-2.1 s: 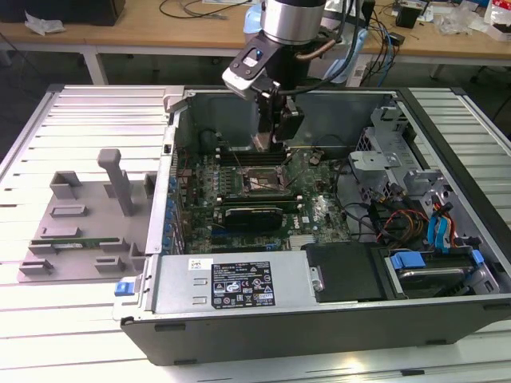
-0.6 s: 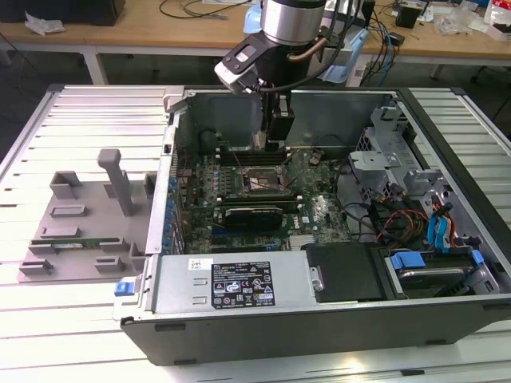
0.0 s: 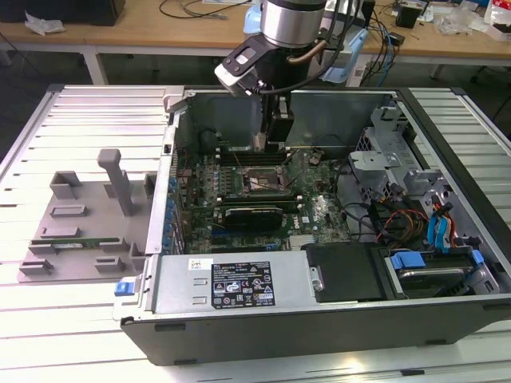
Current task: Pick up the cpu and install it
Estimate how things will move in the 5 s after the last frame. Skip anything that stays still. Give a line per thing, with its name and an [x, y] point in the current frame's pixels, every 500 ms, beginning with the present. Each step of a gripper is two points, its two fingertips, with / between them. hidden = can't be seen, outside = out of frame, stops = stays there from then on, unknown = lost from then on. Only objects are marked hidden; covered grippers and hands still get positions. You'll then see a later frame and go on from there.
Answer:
square silver CPU chip: [261, 142] [261, 143] [261, 145] [261, 146] [261, 147] [261, 148] [260, 150] [260, 152] [260, 154] stops
gripper: [270, 152]/[267, 135] [269, 154]/[266, 137] [269, 155]/[266, 138] [269, 156]/[266, 139] [269, 158]/[266, 141] [269, 159]/[266, 142] [269, 161]/[266, 144] [268, 163]/[265, 146] [268, 165]/[265, 148] stops

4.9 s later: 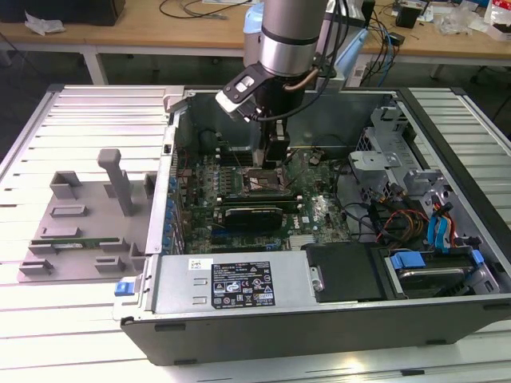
square silver CPU chip: [259, 157] [259, 159] [259, 160] [259, 161] [259, 163] [259, 164] [259, 165] [259, 166] [259, 169] [259, 172] [259, 175]
gripper: [268, 168]/[265, 151] [267, 169]/[264, 152] [267, 171]/[264, 154] [267, 172]/[264, 156] [267, 173]/[264, 157] [266, 175]/[264, 158] [266, 176]/[264, 160] [266, 177]/[264, 161] [266, 180]/[263, 163] [265, 185]/[263, 169] [264, 189]/[261, 172]

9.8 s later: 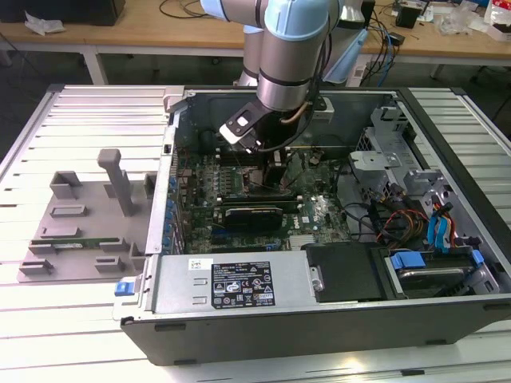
gripper: [266, 188]/[263, 172] [267, 188]/[263, 172] [267, 189]/[264, 173] [267, 189]/[264, 172] [268, 188]/[264, 169] [267, 183]/[264, 169] [266, 175]/[265, 172] [266, 169]/[266, 169] [267, 166]/[267, 166] [267, 164]/[267, 164] [268, 157]/[268, 157]

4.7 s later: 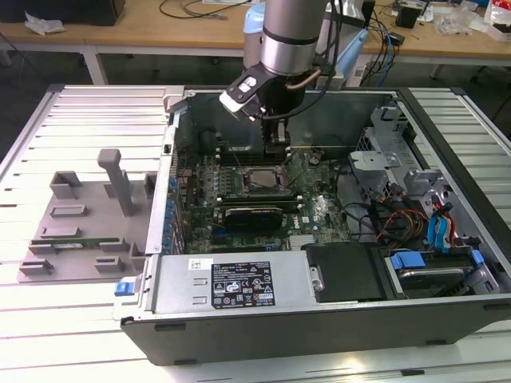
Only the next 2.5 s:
gripper: [268, 159]/[267, 159] [268, 156]/[268, 156] [268, 153]/[268, 152] [269, 149]/[269, 148] [269, 145]/[269, 145] [269, 142]/[269, 142]

